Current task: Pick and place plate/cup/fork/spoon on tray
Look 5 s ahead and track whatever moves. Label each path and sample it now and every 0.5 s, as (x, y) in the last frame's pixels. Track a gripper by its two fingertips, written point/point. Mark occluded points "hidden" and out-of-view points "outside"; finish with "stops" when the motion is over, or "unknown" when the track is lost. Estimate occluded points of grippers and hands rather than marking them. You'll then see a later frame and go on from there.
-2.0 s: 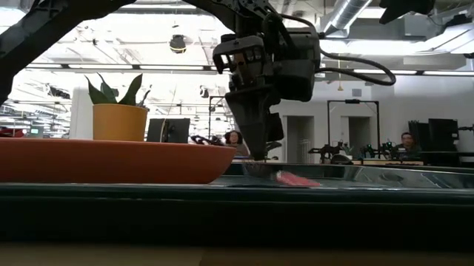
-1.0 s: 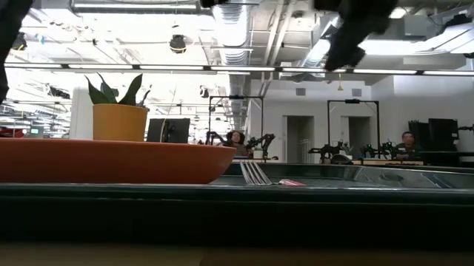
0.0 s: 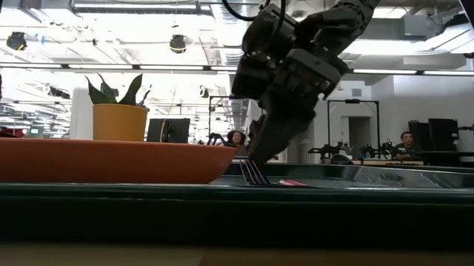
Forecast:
fork with pink handle: (272, 179) (276, 179) (264, 178) (260, 178) (256, 178) (252, 177) (252, 177) (251, 177) (256, 177) (306, 169) (311, 167)
robot's right gripper: (255, 152)/(247, 165) (252, 154)/(249, 159) (251, 158)/(251, 158) (257, 154)/(257, 155) (259, 138)/(259, 140) (250, 141)/(248, 153) (253, 154)/(251, 163) (254, 158)/(253, 161) (264, 162)/(264, 162) (294, 141)/(294, 141) (292, 138)/(292, 138)

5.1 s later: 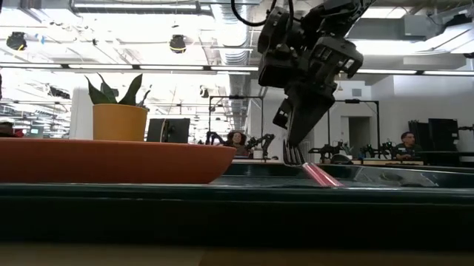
fork with pink handle: (310, 167) (308, 171) (305, 176) stops
robot's right gripper: (292, 139)/(292, 139) (294, 155)/(294, 155) (290, 153)/(289, 154) (291, 150)/(287, 156) (360, 110)/(357, 119) outside outside outside outside outside outside

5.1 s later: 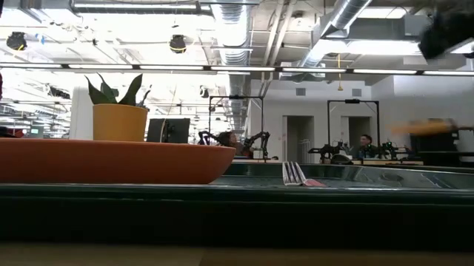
spoon with yellow handle: (441, 127) (328, 38) (355, 40) (383, 41) (412, 111) (412, 123) (410, 133) (407, 152) (398, 169) (381, 176) (373, 177)
robot's right gripper: outside (386, 49)/(386, 49) (336, 35)/(336, 35) (373, 54)/(373, 54) (360, 85)/(360, 85) (350, 119)/(350, 119) (350, 138)/(350, 138) (345, 145)/(345, 145) (350, 155)/(350, 155) (345, 167)/(344, 165) (344, 168)/(340, 164)

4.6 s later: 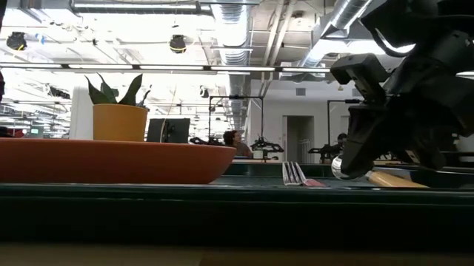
spoon with yellow handle: (378, 176) (371, 177) (355, 180) stops
robot's left gripper: outside outside outside outside outside outside (120, 7)/outside (121, 63)/(121, 56) (126, 80)/(127, 73) stops
robot's right gripper: (345, 167)/(343, 165) (345, 169)/(340, 163) (337, 160)/(329, 151) (326, 86)/(320, 77) outside outside (399, 9)/(393, 19) (385, 43)/(381, 52) (387, 45)/(382, 55) (384, 51)/(380, 60) (384, 52)/(380, 61)

